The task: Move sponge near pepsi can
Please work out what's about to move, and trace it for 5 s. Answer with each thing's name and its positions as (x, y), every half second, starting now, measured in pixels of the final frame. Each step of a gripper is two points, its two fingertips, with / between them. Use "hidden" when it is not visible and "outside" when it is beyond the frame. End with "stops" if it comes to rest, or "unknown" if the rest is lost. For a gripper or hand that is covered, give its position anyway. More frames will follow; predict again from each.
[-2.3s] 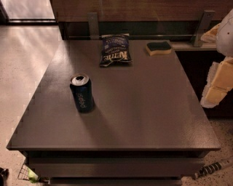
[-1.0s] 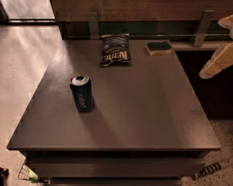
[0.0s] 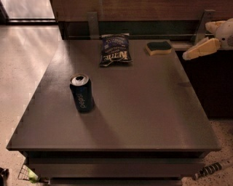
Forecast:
robot gripper: (185, 56)/(207, 25) (175, 58)/(193, 36) (173, 58)/(192, 36) (164, 57)/(182, 38) (157, 56)/(173, 40) (155, 56)/(171, 42) (153, 54)/(166, 44) (151, 52)/(161, 45) stops

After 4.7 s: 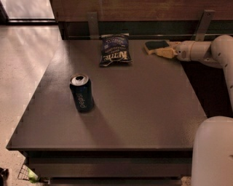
green and yellow sponge: (157, 48) (157, 48) (157, 48) (157, 48) (157, 48) (158, 46) (161, 43) (162, 46) (164, 49) (161, 56) (150, 71)
robot gripper: (151, 52)/(161, 45) (151, 52)/(161, 45) (151, 52)/(161, 45) (151, 52)/(161, 45) (151, 52)/(161, 45) (152, 51)/(161, 44) (154, 48)/(163, 41) (155, 52)/(165, 44) (157, 56)/(166, 47) (154, 63)/(163, 53) (143, 78)/(151, 68)

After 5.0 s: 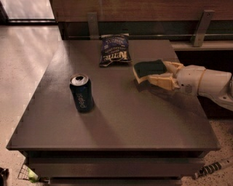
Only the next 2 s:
green and yellow sponge: (150, 71) (136, 84) (122, 97) (120, 98) (119, 100)
robot gripper: (143, 78)/(151, 68) (131, 92)/(138, 79) (119, 106)/(125, 91) (118, 107)/(123, 91) (117, 109)/(122, 91)

